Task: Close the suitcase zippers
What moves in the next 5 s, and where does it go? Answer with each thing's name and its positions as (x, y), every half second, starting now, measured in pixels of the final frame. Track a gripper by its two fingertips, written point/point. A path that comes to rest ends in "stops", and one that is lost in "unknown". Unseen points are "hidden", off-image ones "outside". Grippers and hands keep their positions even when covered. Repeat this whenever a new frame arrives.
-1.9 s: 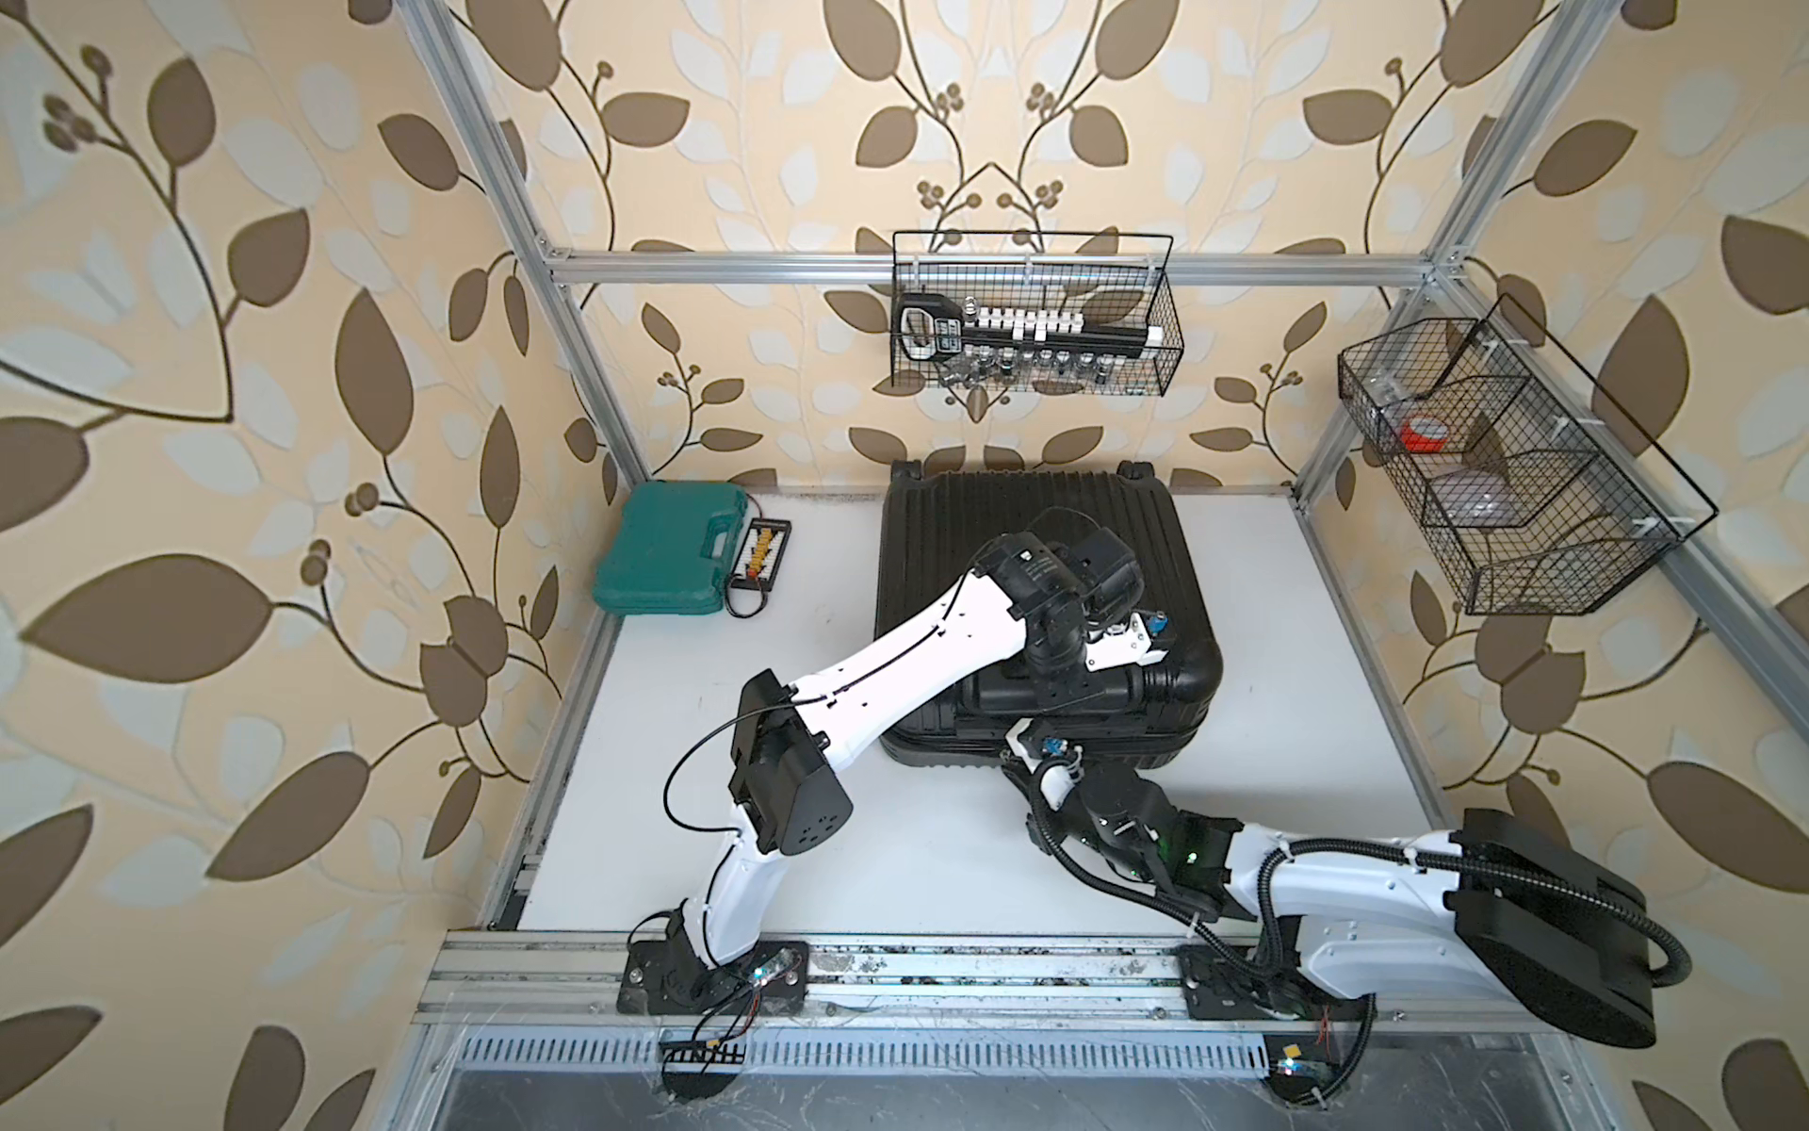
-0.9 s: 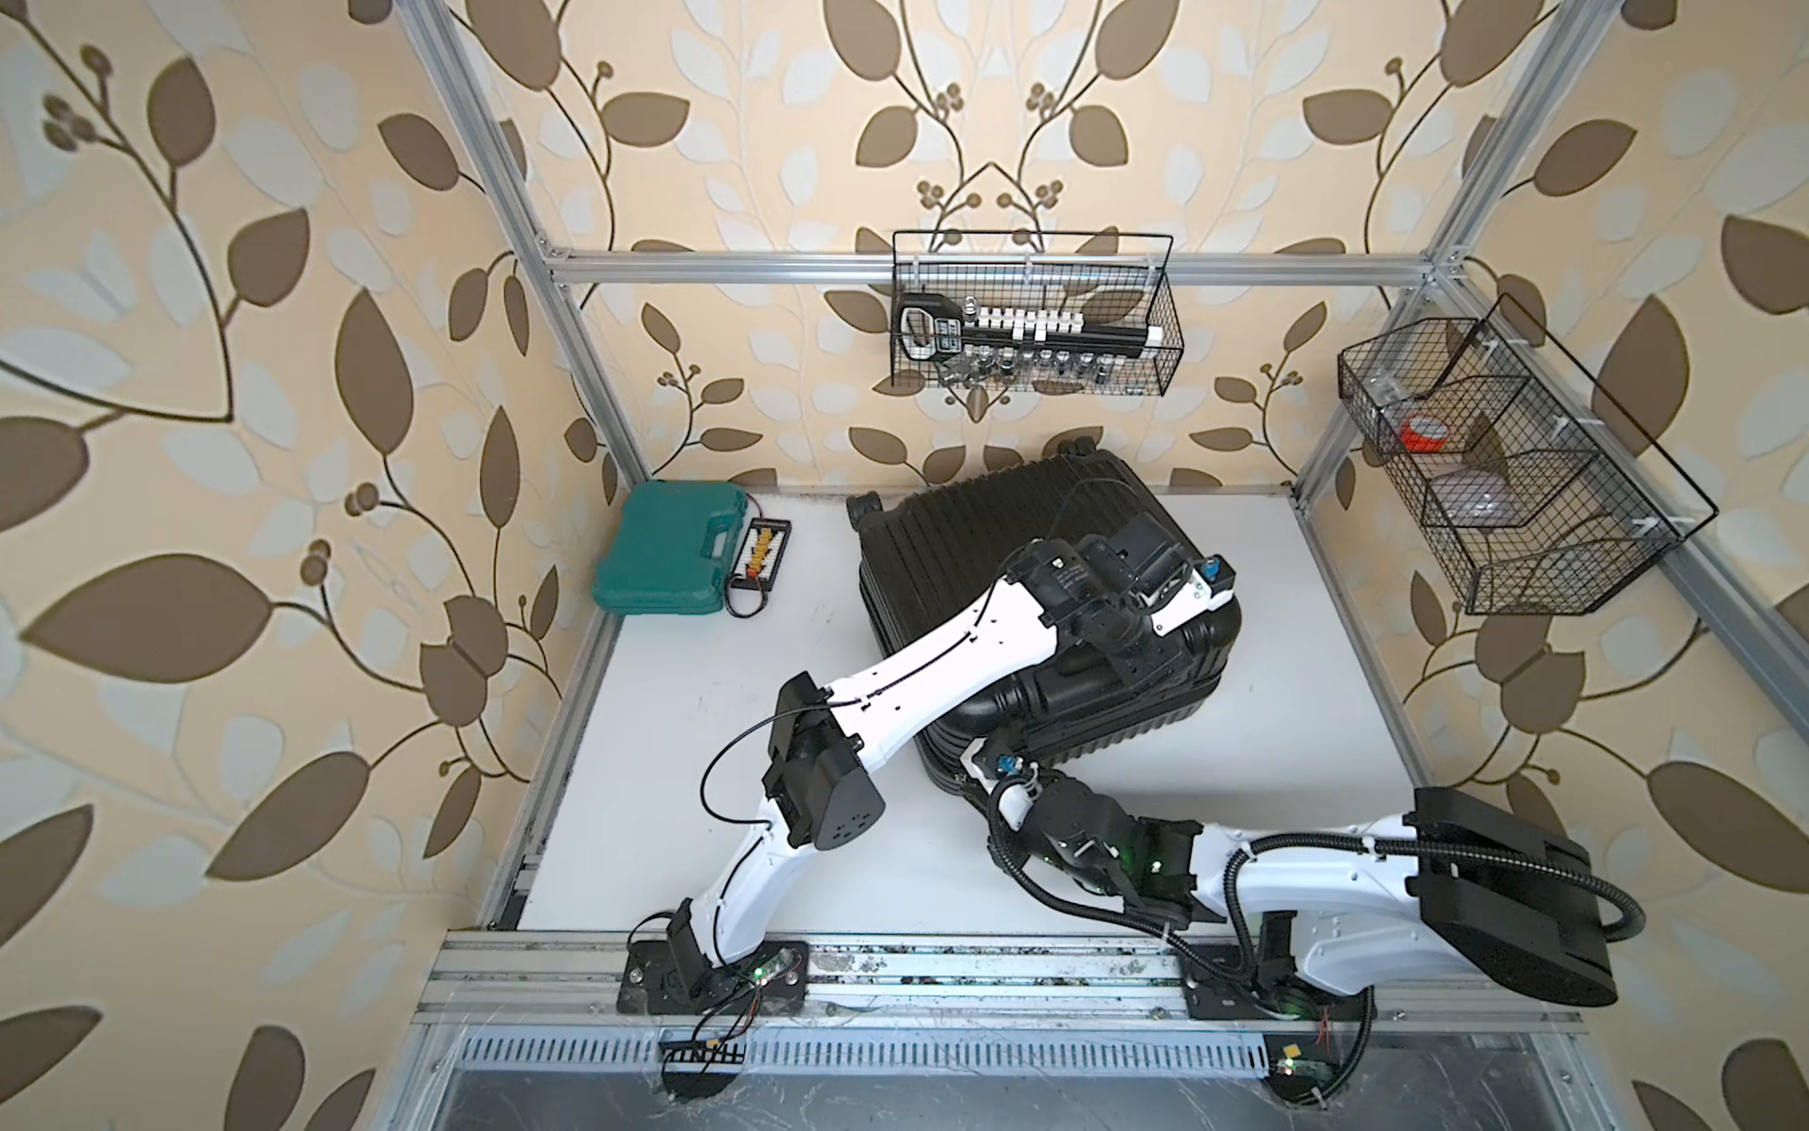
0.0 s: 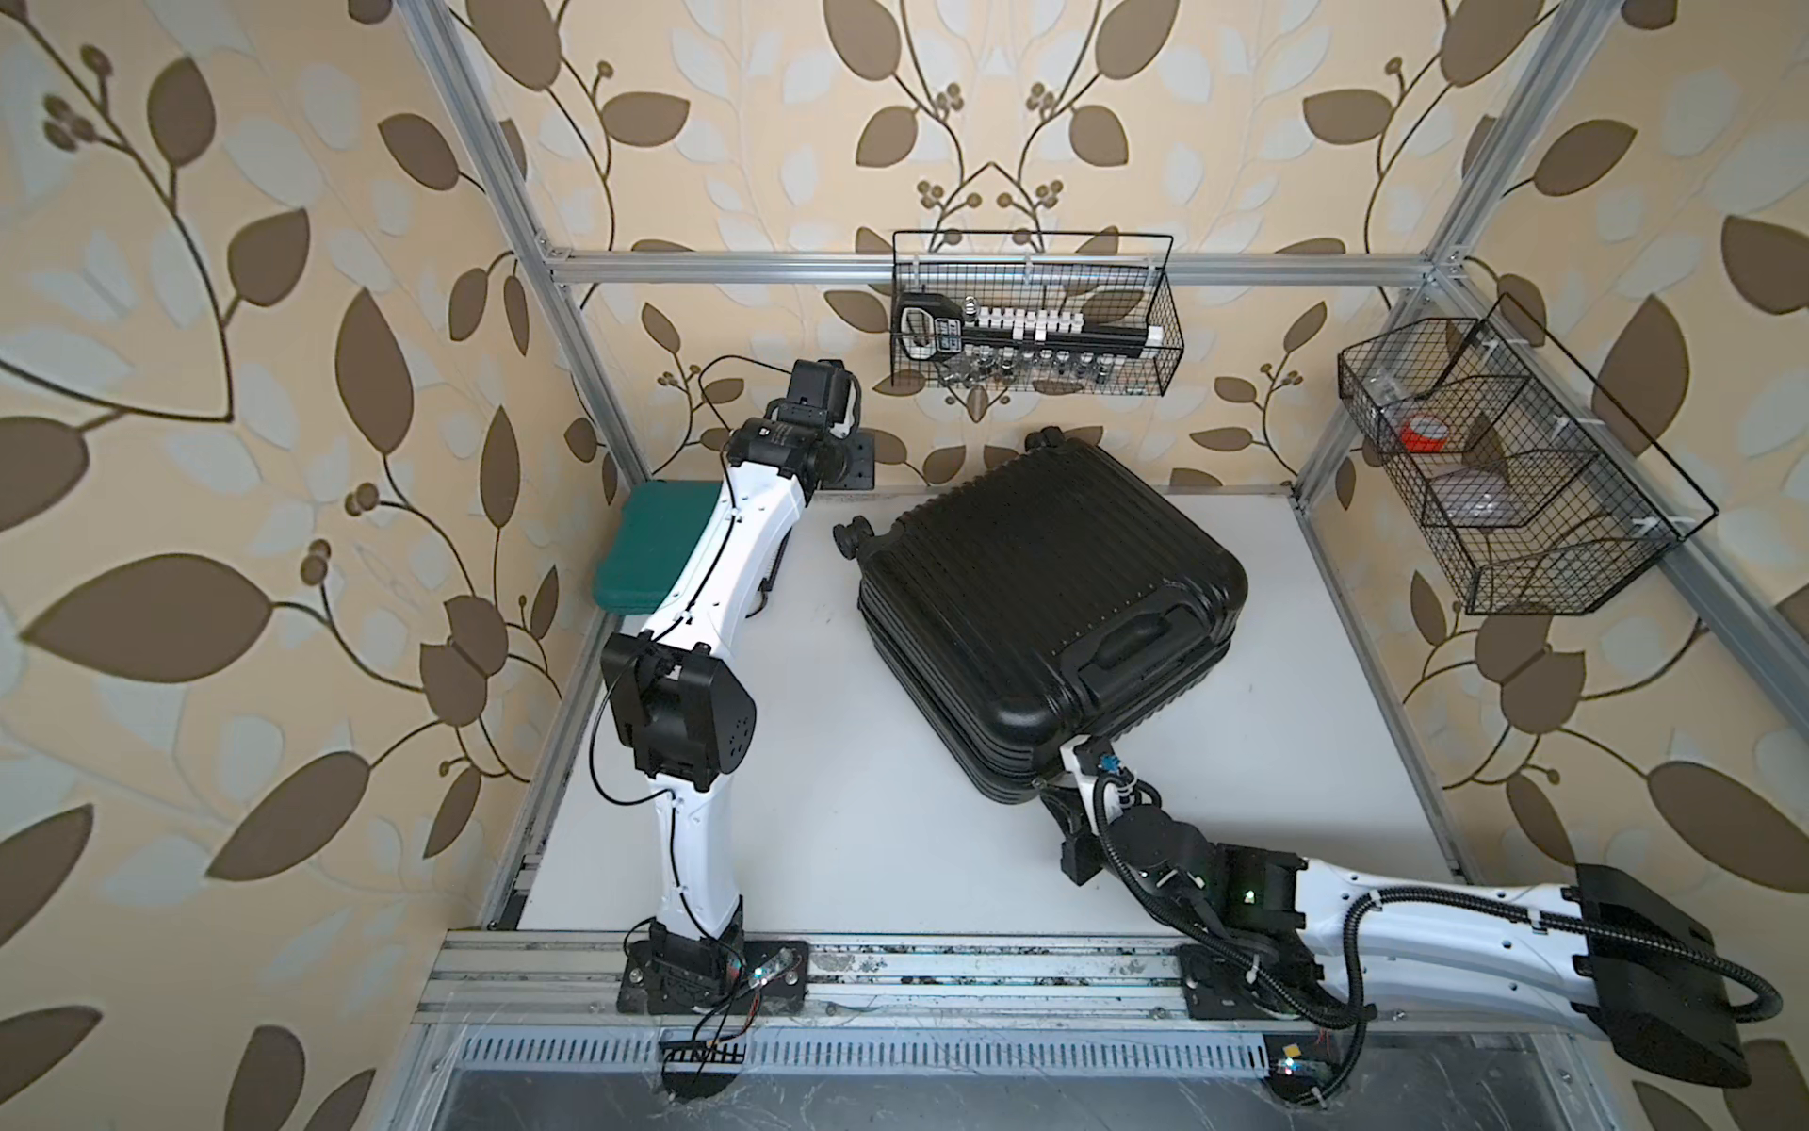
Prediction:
black hard-shell suitcase: (1046, 608) (1041, 600) (1001, 582) stops
robot's left gripper: (828, 464)/(868, 464) (860, 516)/(884, 518) (819, 566)/(846, 568) (848, 574)/(899, 606) (993, 615)/(993, 689) (1017, 604)/(1012, 675) (1023, 598)/(1027, 666) (1026, 589)/(1046, 660) (819, 464)/(867, 468) (826, 545)/(848, 543) (833, 570)/(852, 569)
robot's right gripper: (1044, 792)/(1045, 791) (1050, 782)/(1051, 781) (1094, 733)/(1096, 733) (1089, 729)/(1091, 728) (1087, 730)/(1089, 729) (1089, 729)/(1090, 728) (1082, 737)/(1083, 736) stops

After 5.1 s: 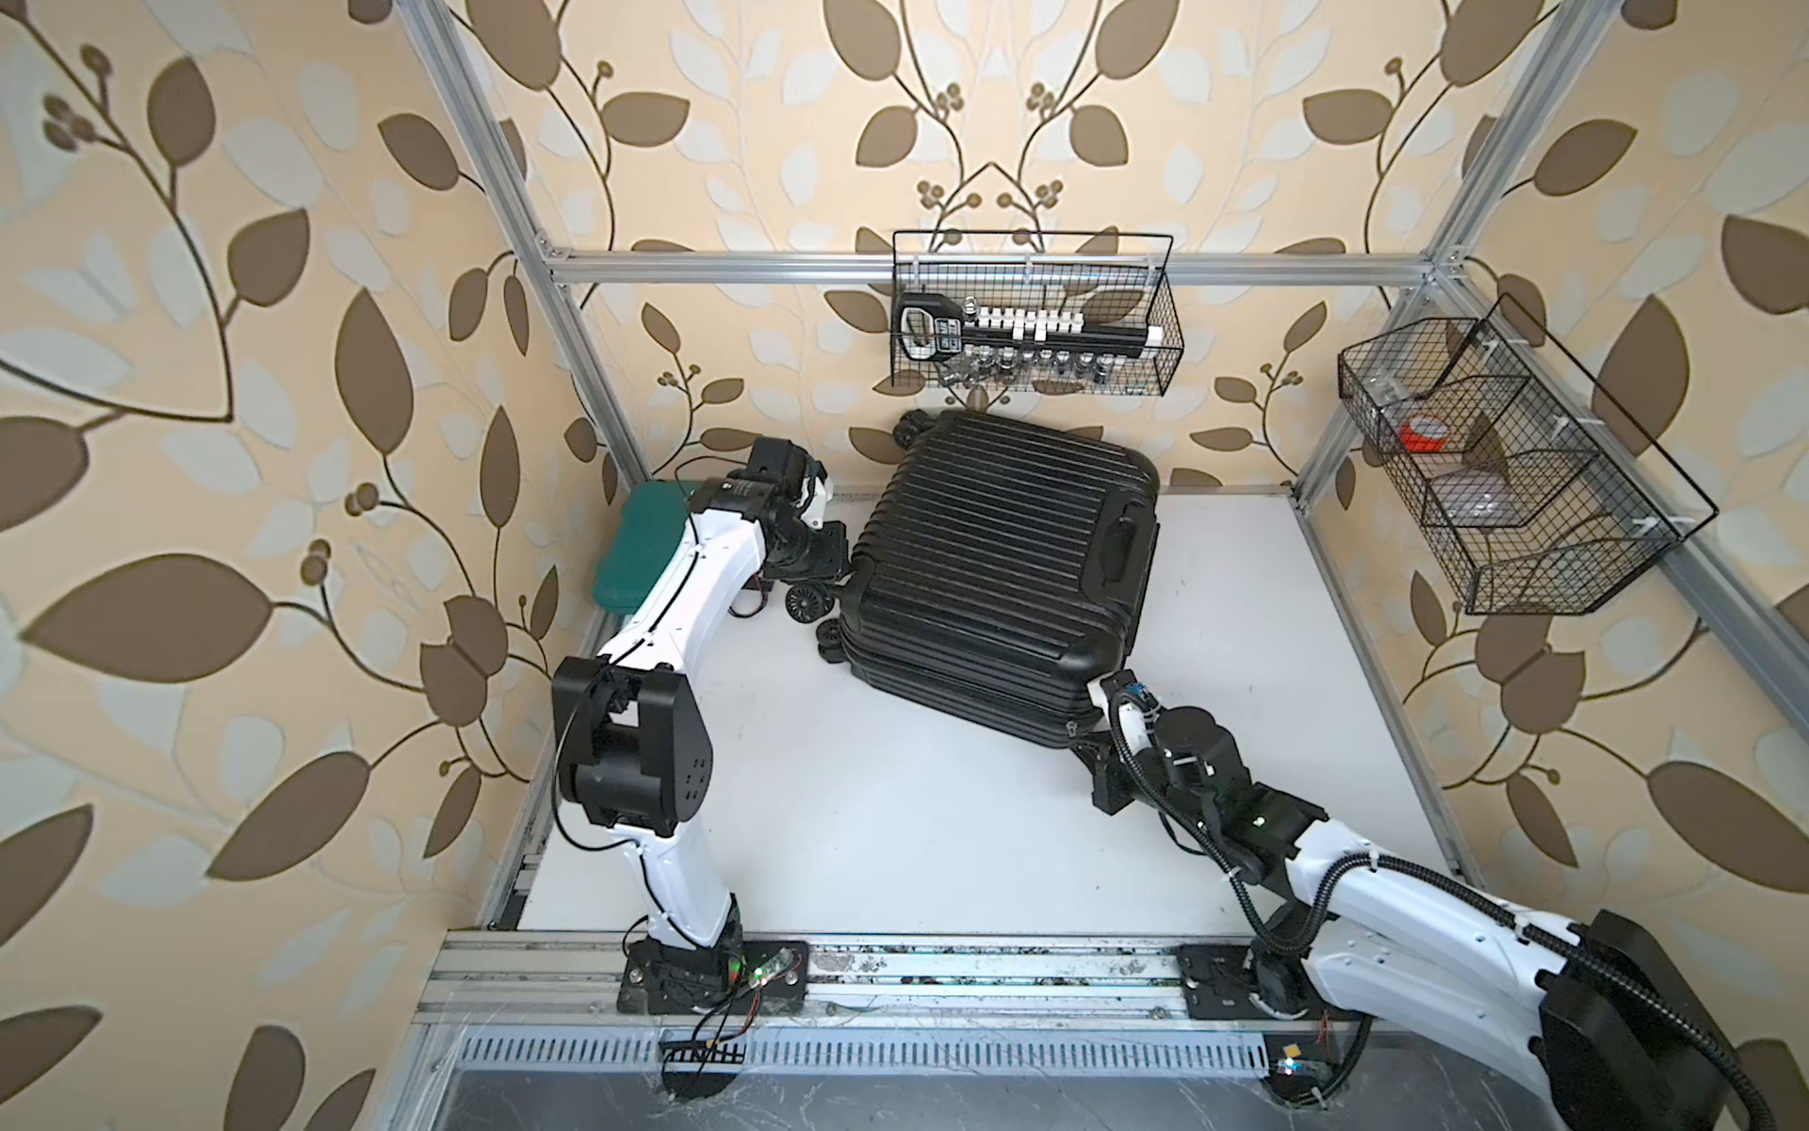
black hard-shell suitcase: (995, 577) (995, 577) (1013, 584) (1032, 592) (1043, 597) (1043, 597) (1043, 596) (1047, 590) stops
robot's left gripper: (832, 574)/(852, 573) (837, 598)/(859, 597) (902, 665)/(925, 663) (882, 672)/(934, 686) (891, 675)/(918, 735) (919, 681)/(930, 717) (936, 693)/(950, 723) (975, 702)/(998, 725) (1008, 707)/(1033, 726) (1021, 712)/(1047, 728) (1011, 699)/(1054, 730)
robot's right gripper: (1069, 743)/(1070, 742) (1073, 734)/(1074, 734) (1062, 738)/(1063, 737) (1064, 732)/(1065, 731) (1065, 732)/(1066, 731) (1065, 732)/(1066, 731) (1061, 734)/(1062, 733) (1044, 755)/(1045, 754) (1037, 761)/(1039, 760) stops

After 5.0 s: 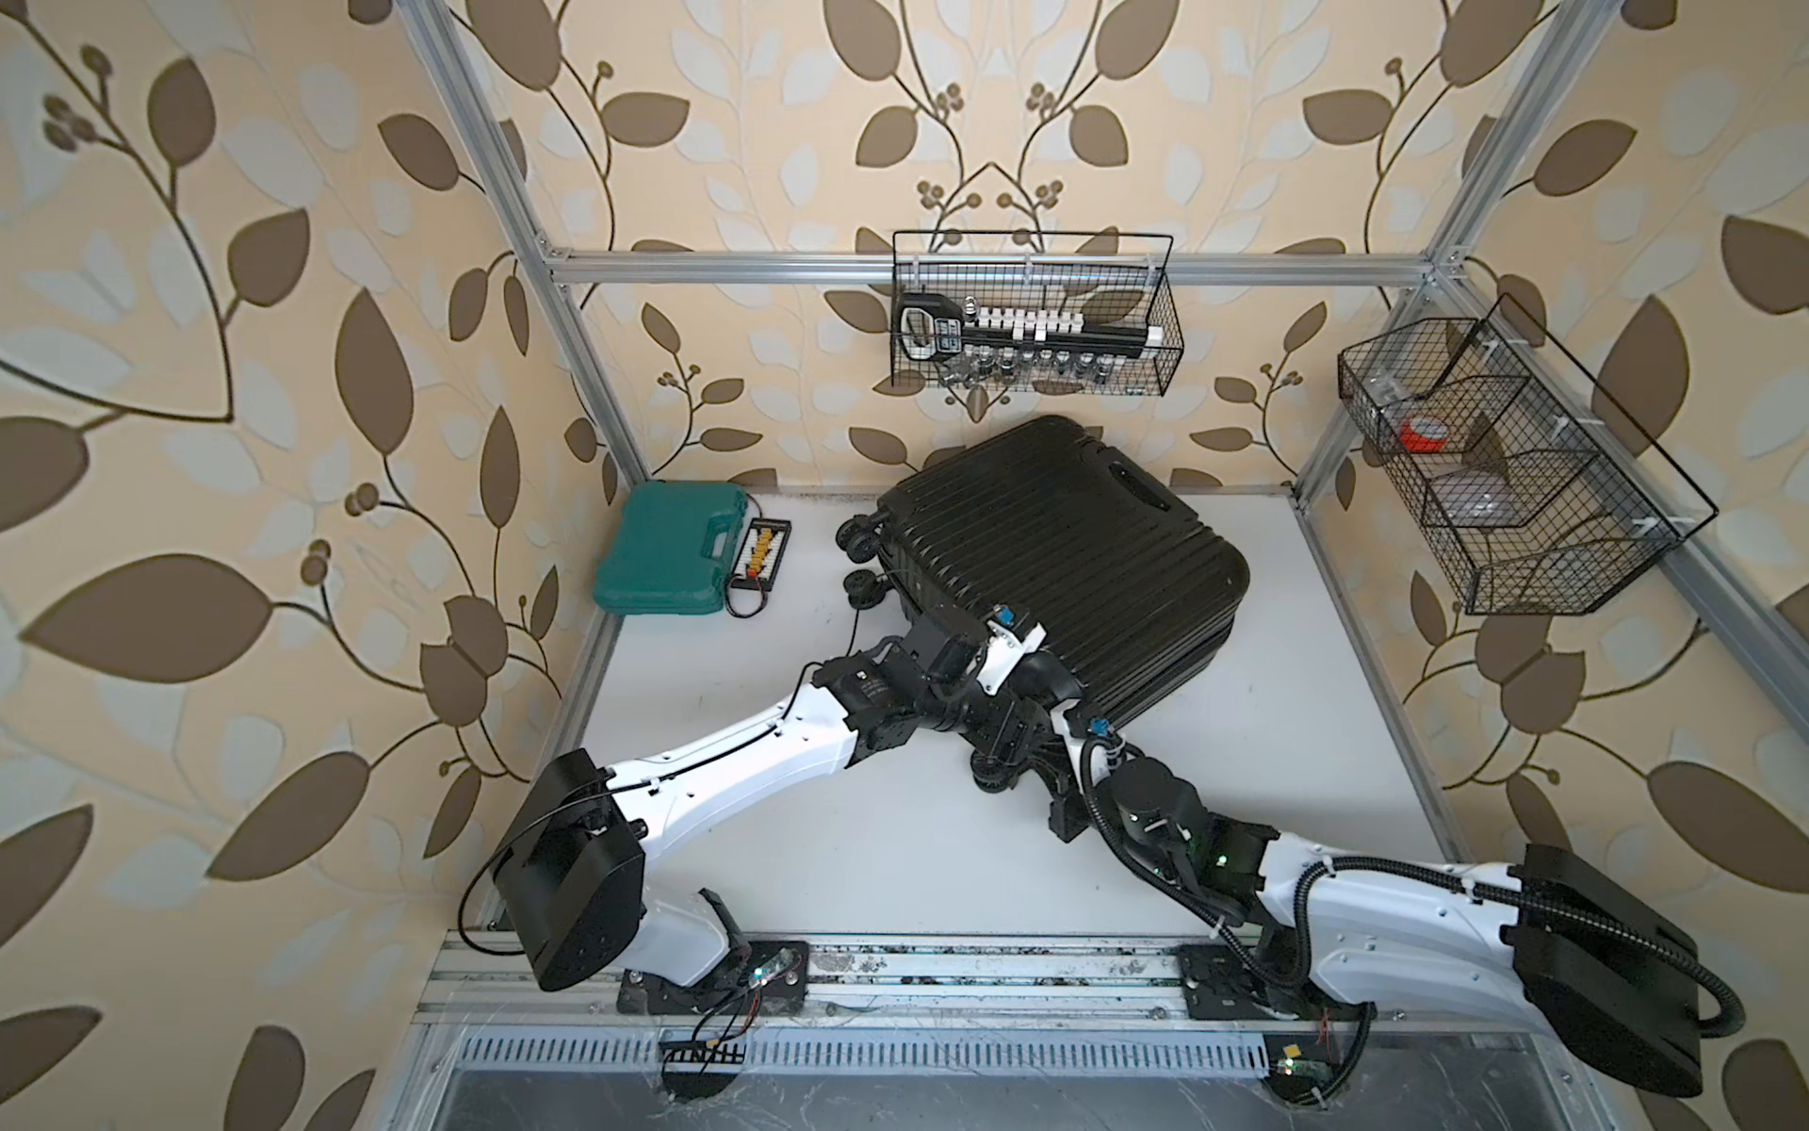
black hard-shell suitcase: (1054, 585) (1054, 585) (1054, 585) (1054, 585) (1040, 588) (989, 588) (972, 568) stops
robot's left gripper: (1011, 699)/(1054, 730) (877, 568)/(944, 597) (828, 539)/(879, 570) (861, 537)/(878, 553) (840, 570)/(864, 581) (815, 633)/(844, 632) (836, 655)/(862, 649) (844, 661)/(886, 657) (801, 624)/(868, 633) (685, 631)/(765, 609) (681, 683)/(757, 664)
robot's right gripper: (1029, 756)/(1030, 755) (1047, 760)/(1048, 759) (1046, 762)/(1047, 761) (1042, 762)/(1044, 761) (1048, 757)/(1050, 756) (1058, 744)/(1060, 743) (1085, 700)/(1086, 700) (1090, 700)/(1105, 695) (1133, 686)/(1170, 689) (1208, 683)/(1251, 703) (1235, 660)/(1282, 680)

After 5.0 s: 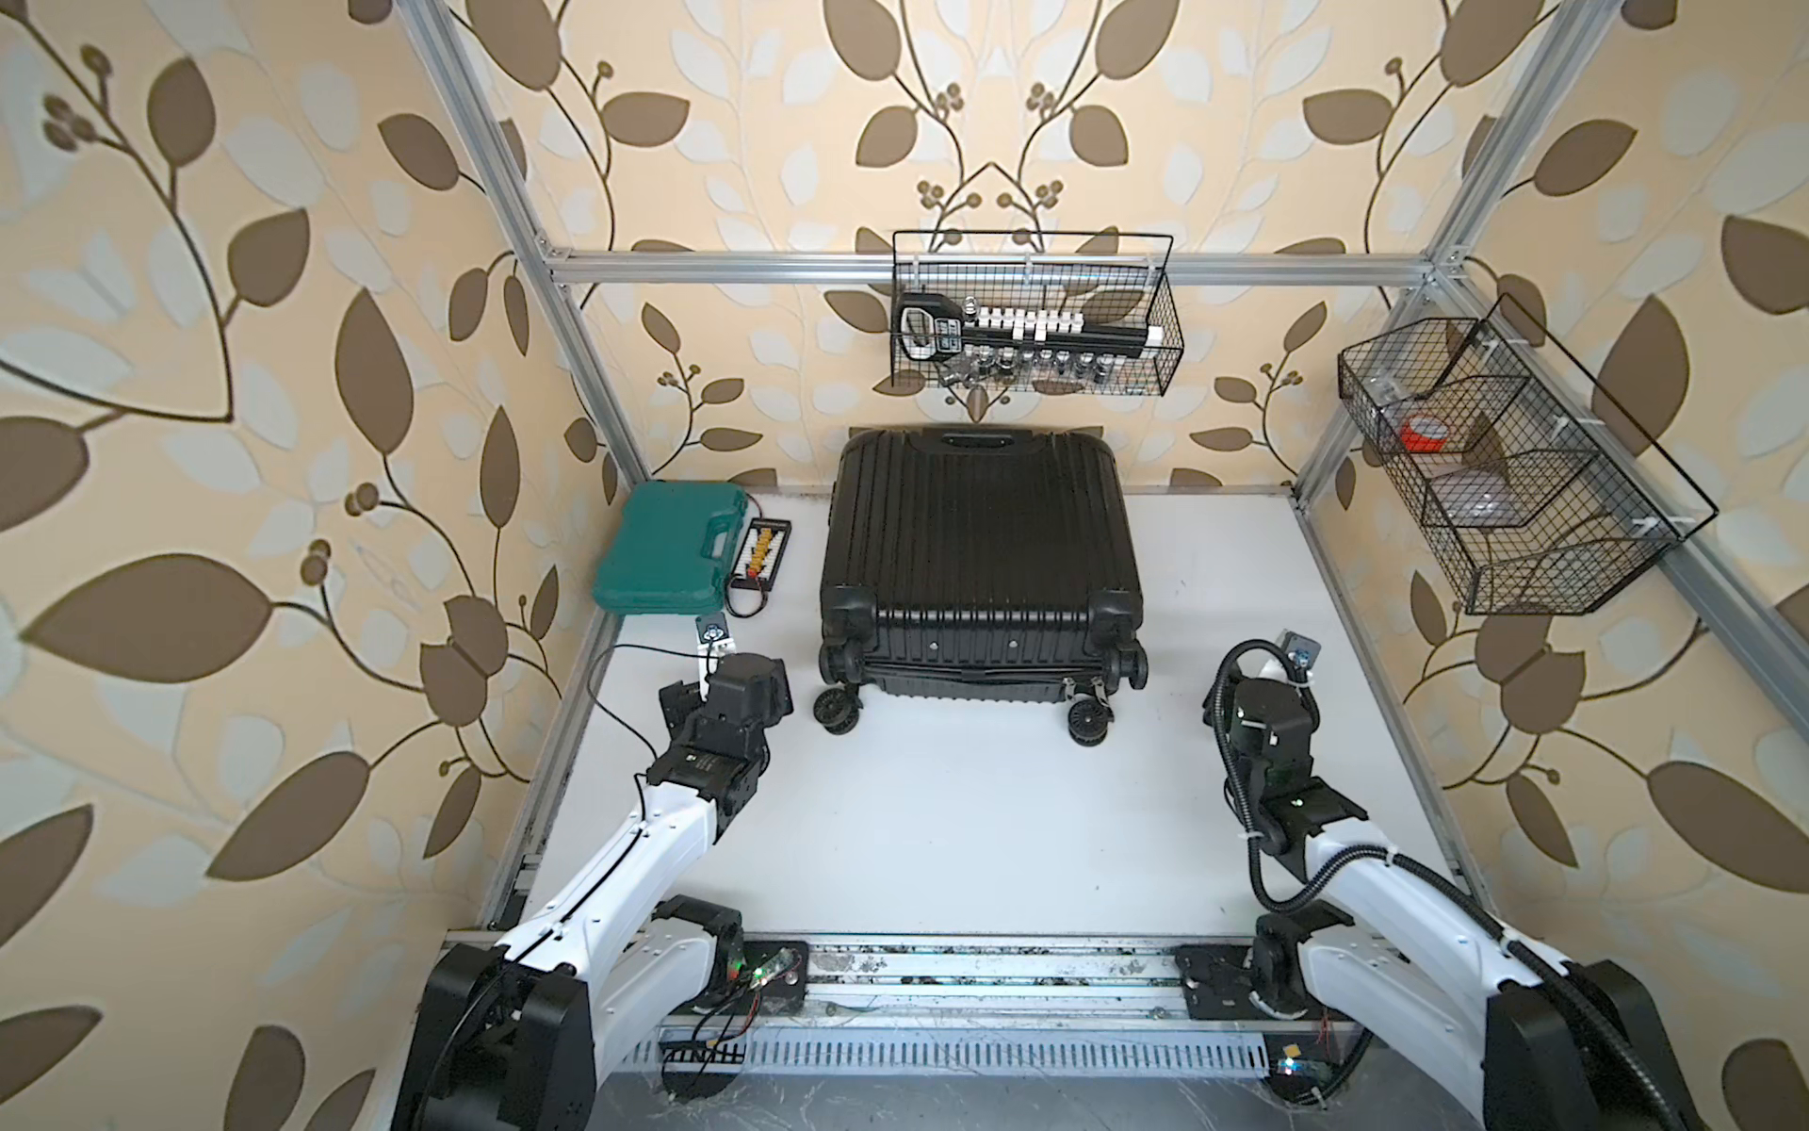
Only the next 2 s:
robot's left gripper: (683, 686)/(758, 667) (716, 675)/(786, 671) (737, 667)/(803, 666) stops
robot's right gripper: (1234, 662)/(1281, 681) (1214, 652)/(1265, 665) (1190, 643)/(1246, 649) stops

